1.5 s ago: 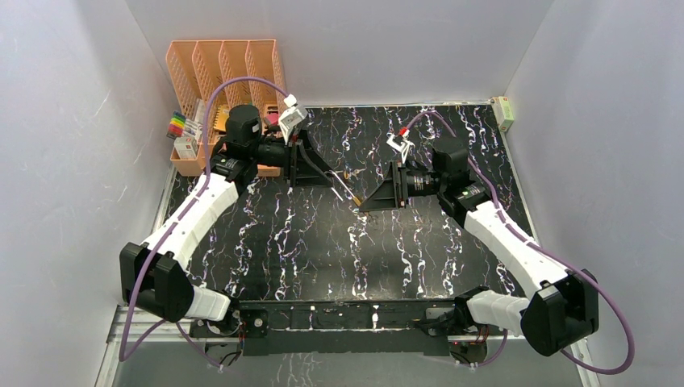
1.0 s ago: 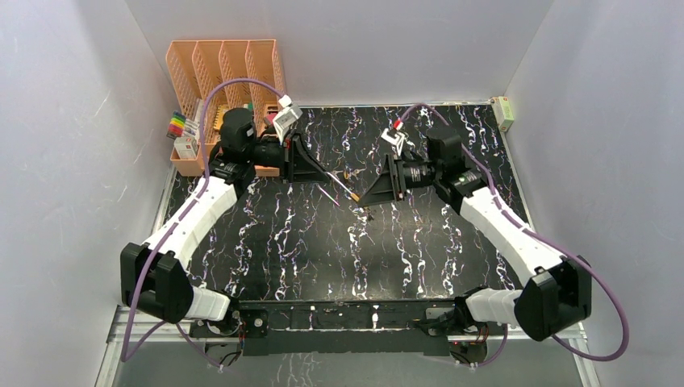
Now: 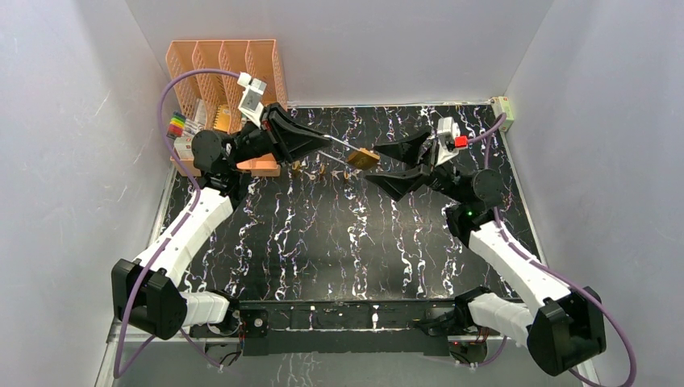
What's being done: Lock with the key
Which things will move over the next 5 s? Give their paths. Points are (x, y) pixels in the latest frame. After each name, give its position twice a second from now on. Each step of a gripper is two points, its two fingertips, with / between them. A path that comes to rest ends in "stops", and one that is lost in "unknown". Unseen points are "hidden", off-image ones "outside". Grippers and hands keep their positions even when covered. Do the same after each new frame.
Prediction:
robot's left gripper: (331, 137)/(331, 139) (330, 133)/(330, 134) (322, 128)/(322, 130) (315, 132)/(318, 147) (313, 144)/(317, 158) (316, 152)/(316, 163) (315, 157)/(315, 163) (317, 155)/(317, 157) (317, 154)/(317, 156) (321, 152)/(320, 153) (324, 153)/(324, 155)
robot's right gripper: (366, 172)/(373, 147) (357, 164)/(359, 149) (350, 148)/(350, 145) (350, 159)/(349, 156) (352, 161)/(352, 158) (353, 159)/(352, 157) (354, 155)/(353, 152) (354, 155)/(353, 152) (352, 151)/(351, 148) stops

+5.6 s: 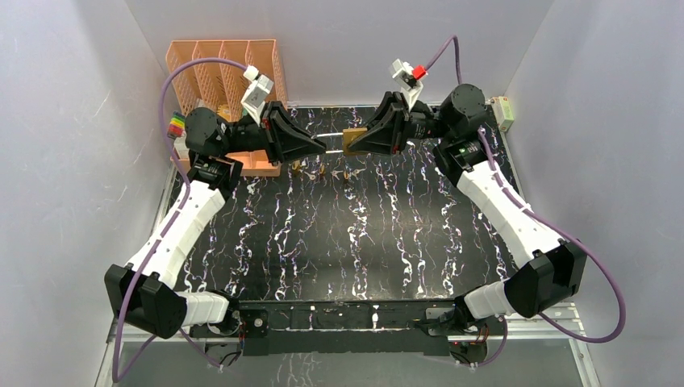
large brass padlock: (343, 142) (331, 152) (333, 162) (333, 157) (333, 149) (334, 148) (335, 142) (335, 133) (332, 144) (318, 189) (319, 201)
silver keys on a ring: hidden (330, 187) (336, 194) (335, 189) (334, 180) (337, 176) (339, 172) (341, 164) (337, 173) (323, 208) (323, 220)
robot's left gripper: (331, 147)/(331, 149) (345, 137)/(345, 139) (346, 146)/(346, 148) (348, 143)/(348, 145) (345, 131)/(345, 133) (346, 130)/(345, 131) (346, 127)/(346, 129) (347, 113)/(347, 115) (344, 126)/(344, 129) (328, 181)/(329, 183) (331, 191)/(332, 193)
robot's right gripper: (343, 147)/(342, 144) (322, 166)/(321, 163) (329, 176)/(328, 173) (332, 178)/(332, 170) (335, 180)/(335, 165) (335, 173)/(337, 159) (335, 167)/(335, 166) (341, 187)/(341, 187) (339, 217)/(339, 217) (338, 229)/(338, 229) (329, 230)/(329, 230)

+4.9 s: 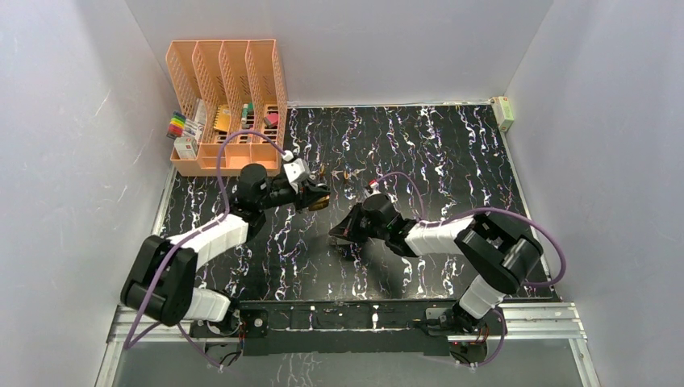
robot's left gripper: (330, 189)/(331, 191) (334, 193)/(335, 195) (327, 192)/(327, 194) (329, 195)/(330, 197) (329, 193)/(331, 198) (329, 180)/(334, 202) (309, 154)/(313, 168) stops
robot's right gripper: (331, 232)/(331, 232) (324, 222)/(325, 222) (318, 211)/(327, 223) (350, 192)/(365, 200) (364, 188)/(382, 196) (352, 177)/(375, 172) (338, 164)/(347, 160) (343, 173)/(348, 171) (346, 171)/(346, 171) (346, 177)/(346, 177) (348, 178)/(348, 178)

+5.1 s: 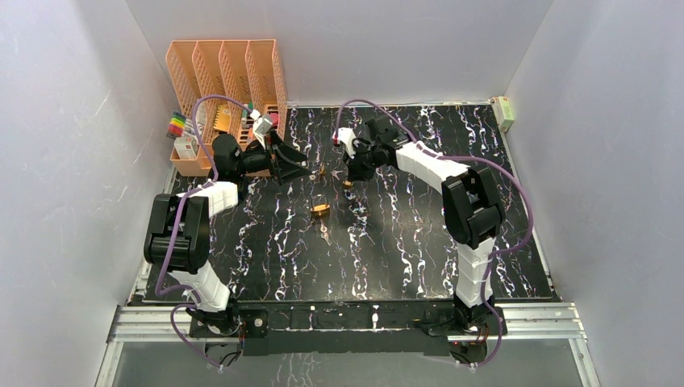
robot's left gripper: (307, 157)/(311, 171) (307, 157)/(311, 171) (303, 154)/(308, 168) (292, 147)/(303, 162) (289, 150)/(303, 164) stops
robot's right gripper: (348, 179)/(348, 179) (348, 187)/(349, 186) (343, 176)/(345, 170) (307, 192)/(307, 182) (310, 203)/(311, 194) (312, 203)/(313, 196) (318, 201)/(319, 193) (318, 200)/(319, 195) (318, 197)/(318, 197) (321, 197)/(322, 192) (313, 184)/(317, 164)

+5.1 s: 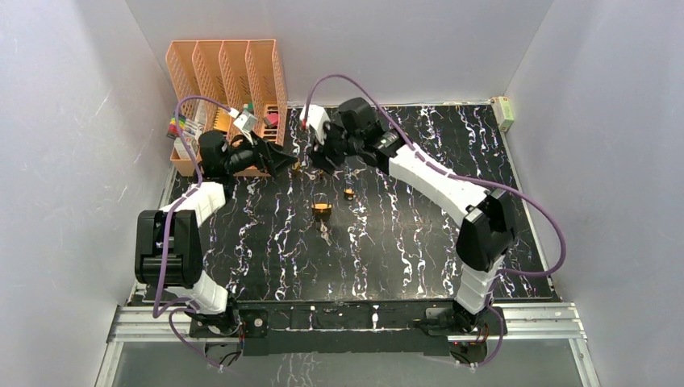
small brass padlock: (322, 171) (322, 171) (322, 171) (322, 171) (322, 171) (322, 171) (322, 173) (321, 177) (318, 181) (321, 187) (321, 190)
robot's left gripper: (283, 148)/(297, 158) (269, 142)/(290, 148) stops
robot's right gripper: (311, 165)/(319, 147) (321, 144)/(330, 141) (319, 157)/(327, 155) (318, 163)/(326, 161) (318, 165)/(325, 164) (322, 167)/(323, 167) (326, 170)/(326, 170) (319, 174)/(319, 174) (319, 177)/(319, 177) (322, 183)/(322, 183) (321, 188)/(321, 188)

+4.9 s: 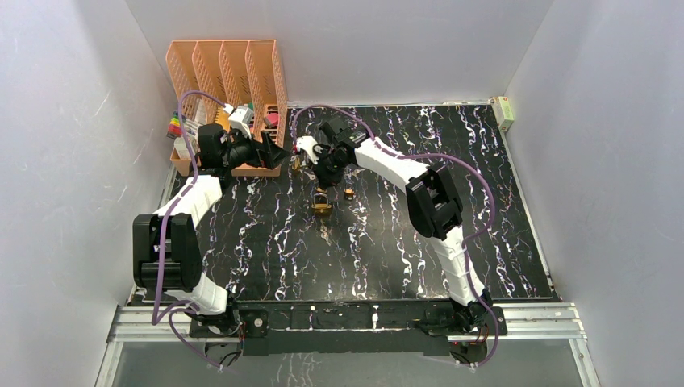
small brass padlock: (297, 165) (297, 165) (297, 165) hidden (297, 165) (297, 165) (297, 165) (297, 165) hidden (299, 179) (297, 187)
robot's left gripper: (268, 147)/(289, 152) (268, 147)/(289, 152) (266, 151)/(288, 156) (234, 153)/(259, 146) (230, 154)/(254, 146) stops
robot's right gripper: (321, 188)/(321, 188) (320, 191)/(321, 187) (311, 163)/(320, 146) (280, 159)/(297, 151) (284, 151)/(299, 148) (288, 158)/(300, 156) (293, 157)/(298, 157) (293, 161)/(295, 160) (294, 167)/(294, 167) (296, 173)/(296, 173) (294, 181)/(294, 181)

